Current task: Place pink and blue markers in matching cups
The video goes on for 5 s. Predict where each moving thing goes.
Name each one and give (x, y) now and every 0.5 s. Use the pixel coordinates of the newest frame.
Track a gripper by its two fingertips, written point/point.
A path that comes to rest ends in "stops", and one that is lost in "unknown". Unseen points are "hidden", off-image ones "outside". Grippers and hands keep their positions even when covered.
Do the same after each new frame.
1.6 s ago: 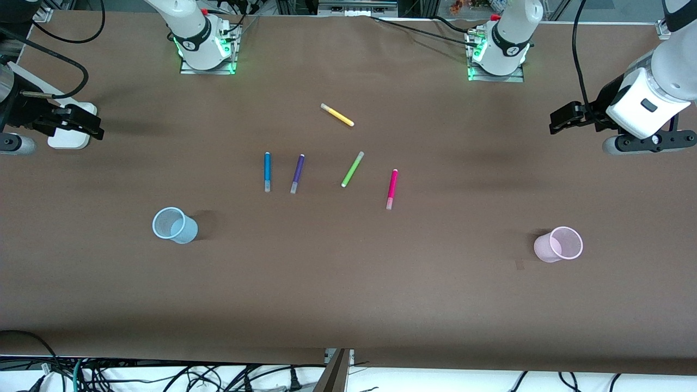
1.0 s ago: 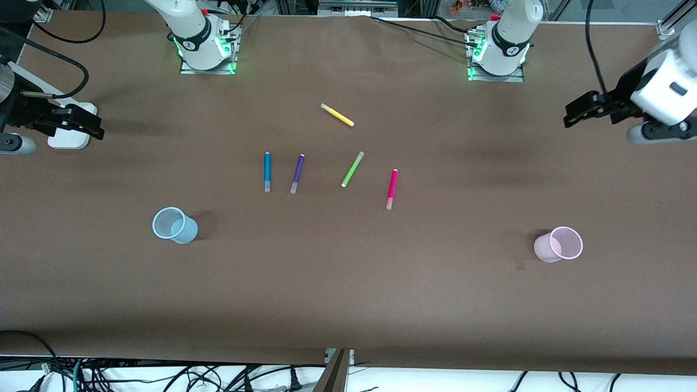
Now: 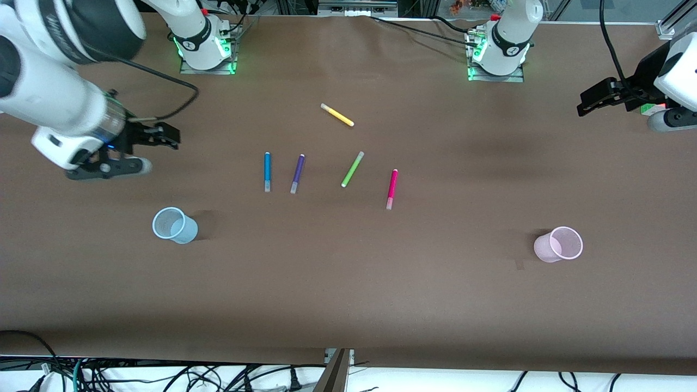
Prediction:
robot's left gripper: (580, 111)/(623, 106) (580, 114)/(623, 109) (576, 120)/(619, 114) (570, 126)/(611, 121) (556, 136)/(597, 132) (501, 150)/(540, 144) (434, 174)/(469, 166) (401, 194)/(433, 185) (377, 195)/(408, 186) (368, 197)/(397, 192) (375, 192)/(403, 191)
robot's right gripper: (132, 150)/(173, 146) (182, 174)/(219, 167) (222, 193)/(255, 188) (247, 194)/(277, 191) (252, 190)/(281, 187) (250, 185)/(278, 182) (251, 185)/(279, 182) (259, 185)/(273, 184) (264, 186)/(269, 186) (263, 195)/(268, 194) (247, 202)/(253, 200)

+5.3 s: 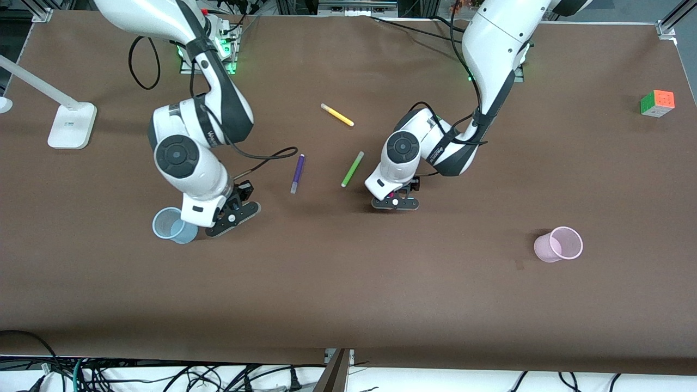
pink marker: hidden hidden (392, 188) (392, 188) hidden hidden hidden hidden hidden (430, 186) (462, 190)
robot's left gripper: (377, 189)/(405, 190) (385, 191)/(401, 192) (400, 195)/(400, 195) (434, 176)/(434, 176) (415, 175)/(417, 175) (384, 187)/(404, 186) (375, 187)/(396, 187) (384, 190)/(399, 190) (390, 192)/(395, 192) (416, 194)/(422, 193) (460, 192)/(464, 189)
robot's right gripper: (234, 209)/(239, 206) (224, 216)/(229, 212) (215, 221)/(219, 216) (203, 220)/(206, 214) (190, 214)/(191, 208) (173, 213)/(174, 207) (176, 215)/(176, 209) (177, 217)/(178, 211) (175, 223)/(177, 203) (155, 228)/(166, 195) (144, 218)/(168, 193)

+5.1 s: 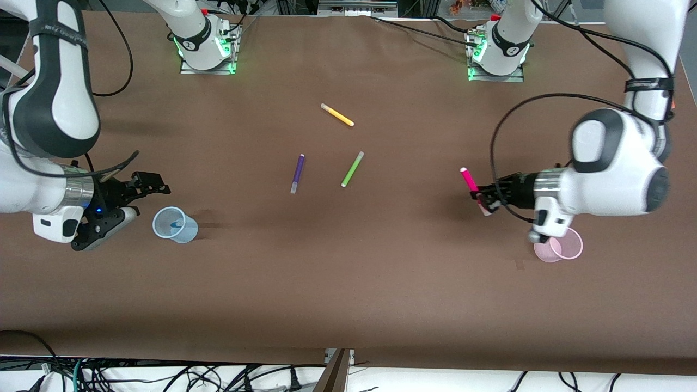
pink marker: (475, 192) (525, 199) (540, 206) (553, 213) (566, 220) (561, 233) (556, 243) stops
robot's left gripper: (472, 194)/(476, 191) (524, 203)/(525, 198) (560, 214)/(559, 208) (566, 216)/(564, 211) (569, 225)/(566, 220) (569, 230)/(566, 225) (572, 235)/(564, 222) (586, 227)/(585, 215) (566, 184)/(583, 172) (543, 156)/(579, 146) (540, 150)/(579, 146)
robot's right gripper: (139, 211)/(167, 191) (122, 179)/(158, 174) (81, 151)/(121, 148) (27, 125)/(72, 126) (28, 123)/(74, 124) (35, 114)/(79, 116) (39, 114)/(83, 116) (41, 117)/(85, 118) (40, 119)/(84, 120) stops

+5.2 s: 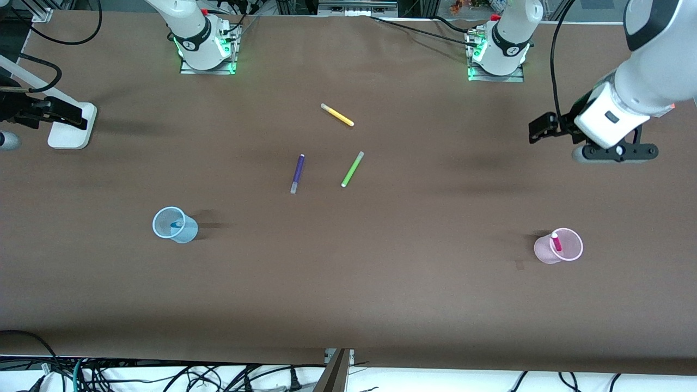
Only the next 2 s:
robot's left gripper: (531, 140)/(571, 140) (553, 133)/(595, 136) (554, 137)/(596, 141) stops

